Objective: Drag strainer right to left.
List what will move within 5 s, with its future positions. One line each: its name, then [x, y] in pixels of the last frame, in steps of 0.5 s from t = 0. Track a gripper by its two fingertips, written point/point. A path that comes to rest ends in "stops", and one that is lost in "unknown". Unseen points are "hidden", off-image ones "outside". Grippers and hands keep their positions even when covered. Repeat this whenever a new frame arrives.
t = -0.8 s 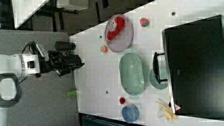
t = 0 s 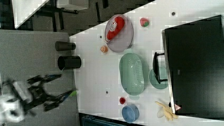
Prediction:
green oval strainer: [132, 74] [132, 74] [132, 74] [130, 74] [128, 74] [125, 75] [122, 75] [117, 77] [112, 79] [108, 78] [102, 78]
black robot gripper: [62, 75]/[73, 91] [93, 71]/[100, 85] [124, 66]/[127, 80] [129, 65]/[132, 79] [126, 66]/[129, 79] [123, 68]/[125, 80] [120, 69]/[121, 81] [115, 71]/[116, 83] [110, 72]/[110, 84] [104, 70]/[104, 82] [99, 70]/[99, 82]

